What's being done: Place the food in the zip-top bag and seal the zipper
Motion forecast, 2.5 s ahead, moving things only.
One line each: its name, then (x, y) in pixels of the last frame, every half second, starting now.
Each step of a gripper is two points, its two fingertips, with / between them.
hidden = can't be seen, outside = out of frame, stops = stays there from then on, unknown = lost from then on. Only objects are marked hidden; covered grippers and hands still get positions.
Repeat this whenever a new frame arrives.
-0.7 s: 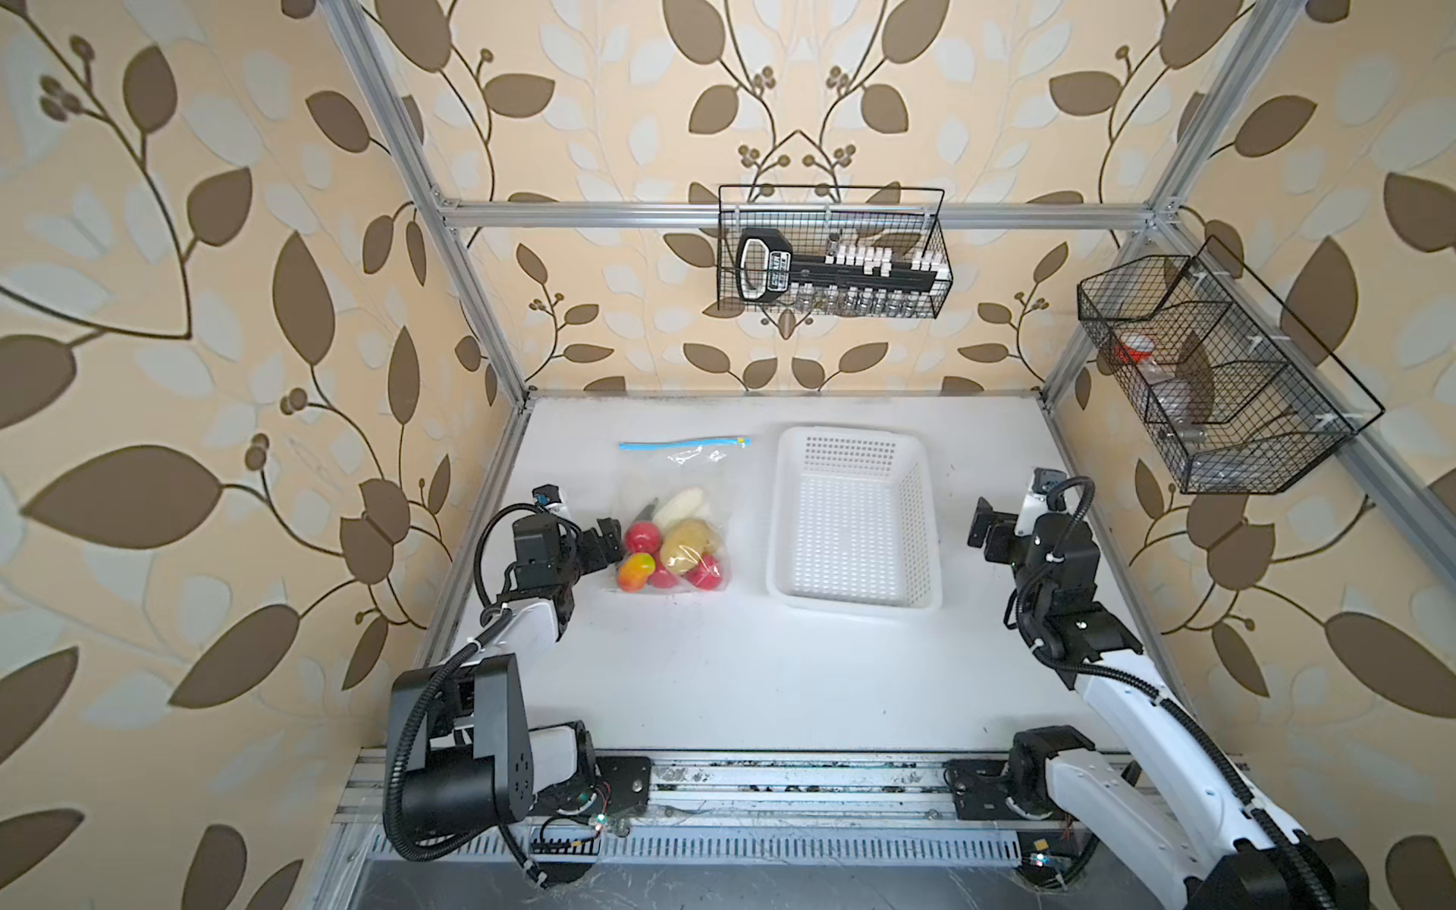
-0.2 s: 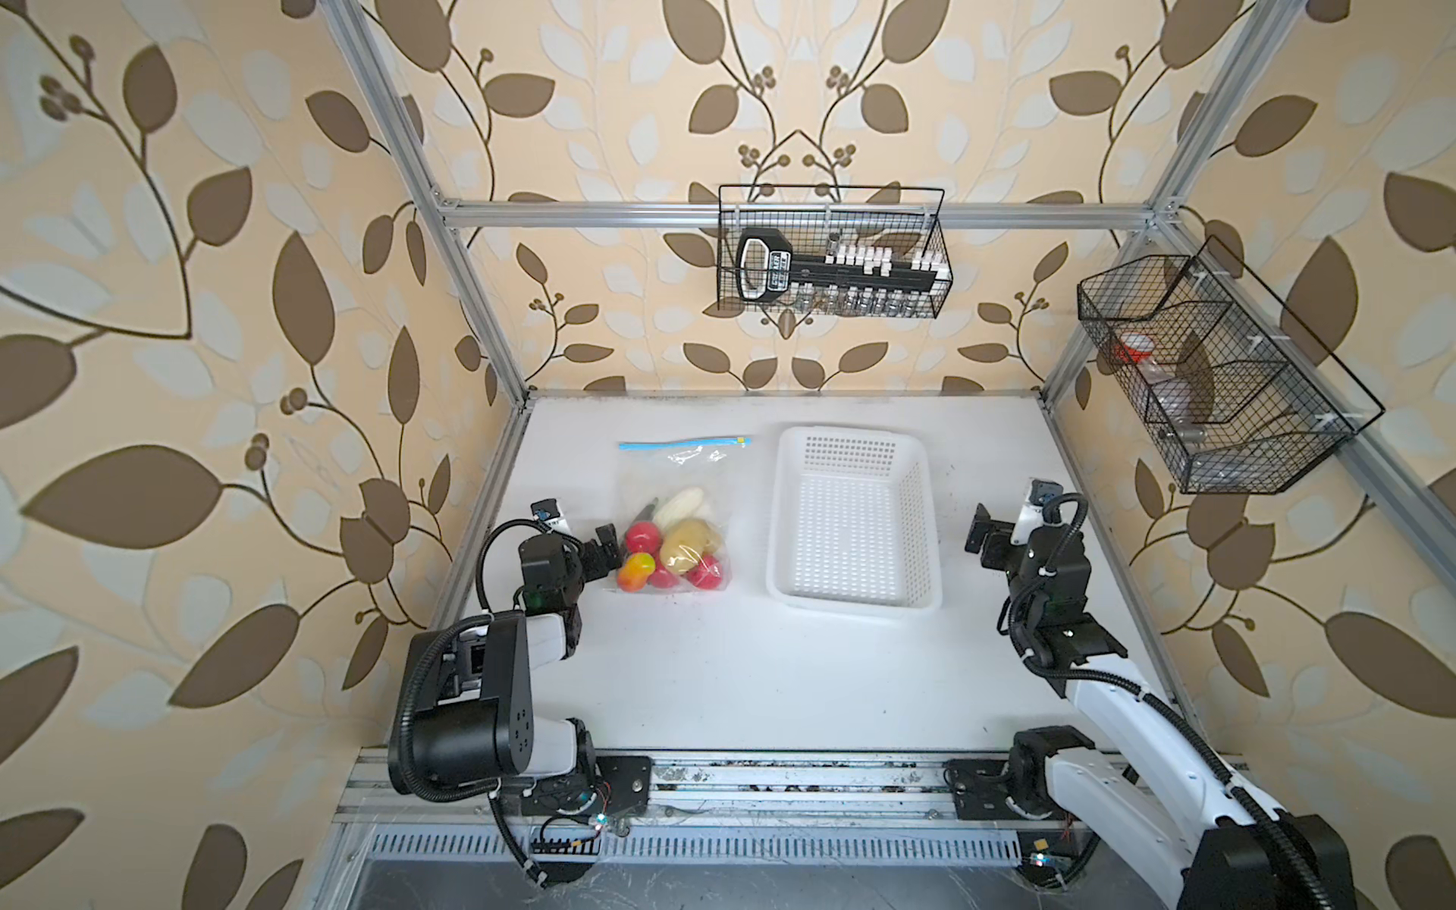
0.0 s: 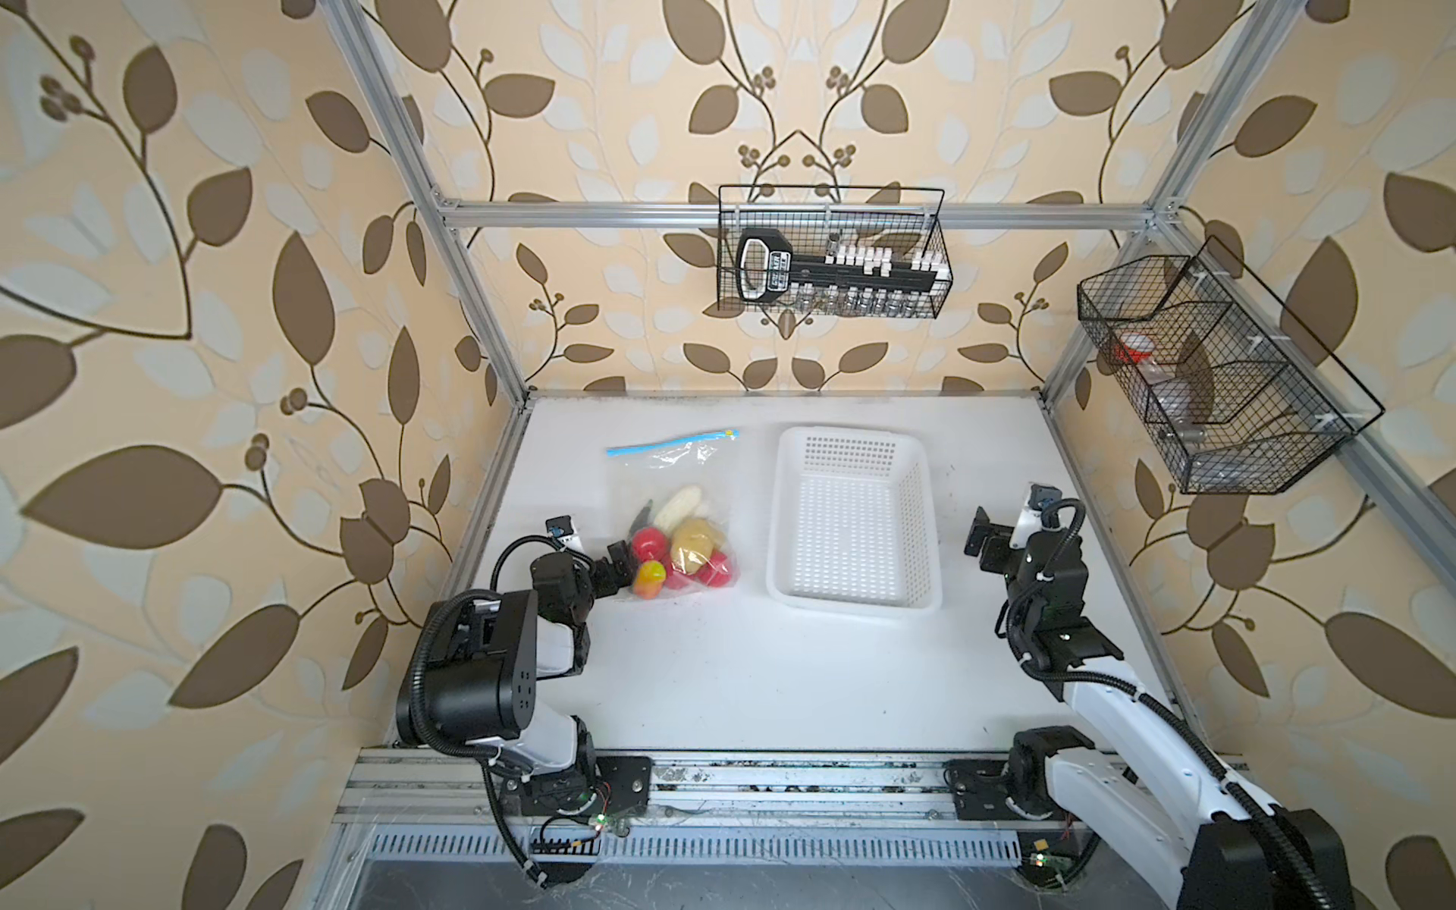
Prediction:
robot's right gripper: (980, 511)/(1046, 522) (977, 536)/(1041, 548) (953, 533)/(1014, 537) stops

